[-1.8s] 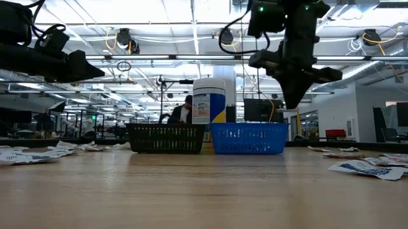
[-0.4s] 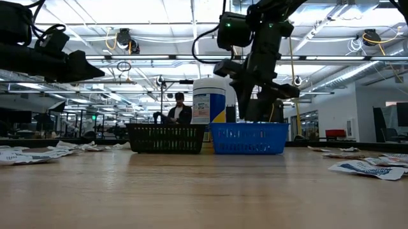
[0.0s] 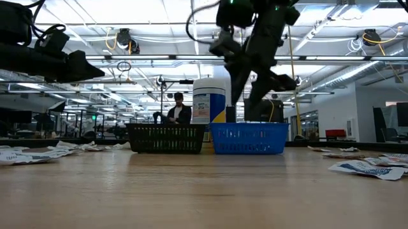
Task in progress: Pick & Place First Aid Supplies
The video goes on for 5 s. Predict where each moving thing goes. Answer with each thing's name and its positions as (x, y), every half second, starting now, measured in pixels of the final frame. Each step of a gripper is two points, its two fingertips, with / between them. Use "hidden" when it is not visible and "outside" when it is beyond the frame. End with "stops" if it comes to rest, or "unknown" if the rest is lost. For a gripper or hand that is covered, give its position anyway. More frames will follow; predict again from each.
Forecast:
white packet with blue print: (367, 170) (367, 170) (367, 170) (367, 170) (355, 146) (342, 123) (326, 102) (297, 95) (277, 104) (247, 112) (223, 119)
robot's right gripper: (235, 107)/(247, 113) (266, 94)/(278, 101) (339, 83)/(348, 93) (368, 150)/(369, 150) (379, 175)/(380, 173) (361, 155)/(361, 155) (321, 101)/(321, 102) (296, 98)/(296, 98) (282, 105)/(282, 105) (246, 109)/(246, 109) (233, 125)/(233, 125)

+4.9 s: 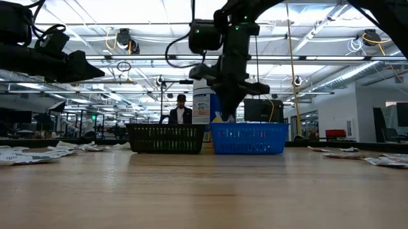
robot's right gripper: (230, 121)/(230, 121) (236, 126)/(246, 126) (247, 107)/(258, 107) (259, 98)/(267, 100) (347, 69)/(345, 76) outside outside outside outside outside (375, 50)/(375, 50)

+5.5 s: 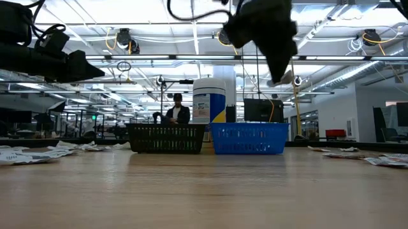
white first aid packet: (280, 80) (262, 97) hidden hidden hidden hidden hidden hidden hidden hidden hidden
small flat first aid packet: (319, 149) (319, 149) (319, 149) (319, 149) (319, 149) (319, 149) (319, 149) (319, 149) (319, 149) (318, 149) (322, 137)
robot's right gripper: (281, 84)/(281, 84) (260, 99)/(260, 99) (242, 126)/(242, 126) (242, 125)/(249, 124) (235, 114)/(251, 113) (256, 108)/(270, 107) (303, 114)/(317, 112) (309, 133)/(323, 131) (311, 146)/(325, 145) (318, 149)/(319, 149) (326, 137)/(327, 137)

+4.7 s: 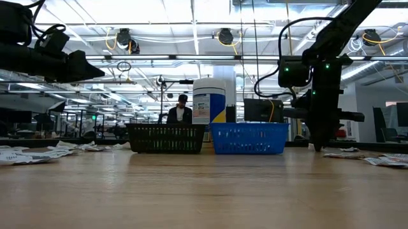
small flat first aid packet: (317, 148) (325, 130) (295, 122) (264, 115) (244, 119) hidden hidden hidden hidden hidden hidden
robot's right gripper: (319, 149)/(320, 149) (329, 127)/(329, 127) (317, 110)/(317, 110) (269, 110)/(269, 110) (243, 119)/(243, 119) (239, 128)/(239, 127) (240, 129)/(240, 124) (244, 113)/(250, 110) (256, 109)/(270, 109) (308, 121)/(324, 120) (337, 134)/(355, 132)

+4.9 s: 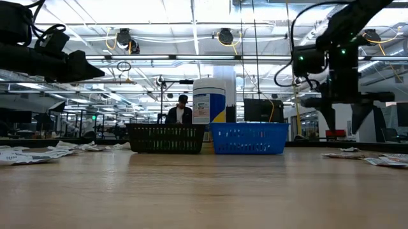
small crinkled white packet: (349, 149) (349, 149) (345, 149) (338, 135) (327, 121) (287, 109) (247, 109) (231, 120) hidden hidden hidden
robot's right gripper: (333, 130)/(351, 127) (337, 145)/(355, 144) (344, 148)/(347, 148) (340, 132)/(340, 132) (331, 118)/(331, 118) (285, 109)/(285, 109) (244, 110)/(244, 110) (230, 127)/(230, 127) (232, 131)/(231, 130) (242, 124)/(243, 122) (280, 122)/(283, 121)

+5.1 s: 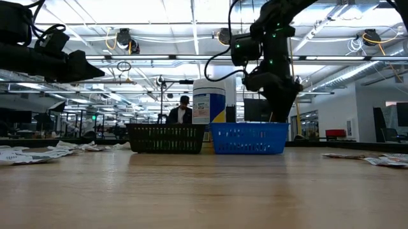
white packet with red print: (398, 156) (398, 156) (398, 156) (398, 156) (397, 155) (388, 142) (359, 116) (301, 113) (249, 115) (234, 122) hidden
robot's right gripper: (281, 121)/(285, 120) (310, 122)/(315, 122) (365, 125)/(370, 125) (406, 150)/outside outside (397, 137)/(397, 137) (368, 111)/(368, 111) (303, 112)/(303, 112) (253, 114)/(253, 114) (238, 125)/(238, 125) (236, 131)/(235, 130)

